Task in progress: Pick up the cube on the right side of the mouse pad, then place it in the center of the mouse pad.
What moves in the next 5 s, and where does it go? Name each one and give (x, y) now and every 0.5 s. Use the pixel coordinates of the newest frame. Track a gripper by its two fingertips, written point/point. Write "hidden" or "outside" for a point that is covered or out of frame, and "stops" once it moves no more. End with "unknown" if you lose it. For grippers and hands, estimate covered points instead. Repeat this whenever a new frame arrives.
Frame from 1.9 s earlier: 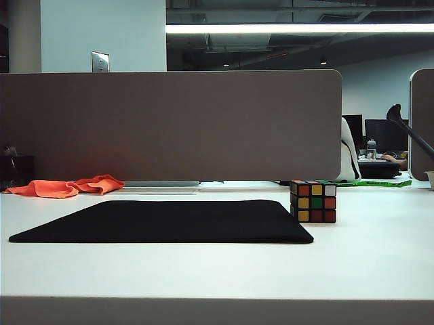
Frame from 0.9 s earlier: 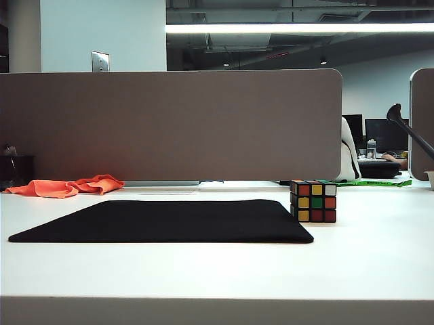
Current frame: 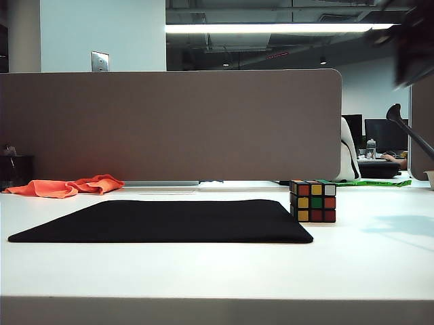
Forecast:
Rubik's cube: (313, 202) (313, 202) (316, 202) (317, 202) (317, 202) (319, 202) (321, 202) (320, 202) (293, 172) (242, 138) (189, 150)
robot's right gripper: (395, 83)/(404, 82) (300, 135)/(345, 138) (290, 181)/(339, 182) (283, 186)/(332, 190) (290, 197)/(342, 199) (294, 199)/(342, 201) (296, 199)/(337, 201) (297, 199)/(333, 201) (286, 176)/(320, 180) (226, 128)/(257, 138) (157, 142)/(191, 154)

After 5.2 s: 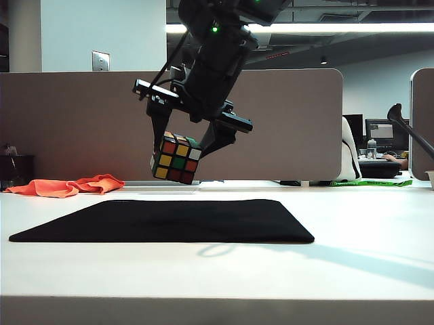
Rubik's cube: (176, 158) (183, 162) (177, 162) (176, 182) (182, 185) (184, 191) (183, 195) (181, 198) stops
robot's right gripper: (156, 150)/(192, 161) (163, 156)/(198, 164) (159, 158)/(195, 165) (159, 178)/(196, 184) (162, 179)/(198, 186) (166, 186)/(201, 192) (163, 192)/(198, 199) (156, 193)/(197, 202) (154, 141)/(195, 152) (216, 111)/(218, 111) (258, 66)/(260, 66)

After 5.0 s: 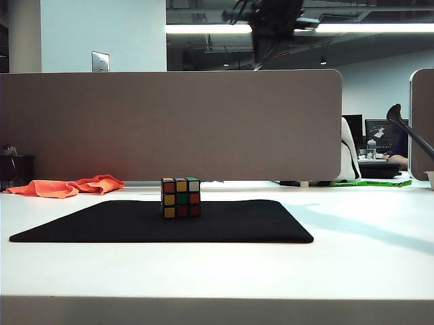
robot's right gripper: (255, 68)/(256, 68) (294, 50)/(296, 51) (296, 47)/(298, 47) (346, 50)/(347, 50) outside outside outside outside outside outside outside

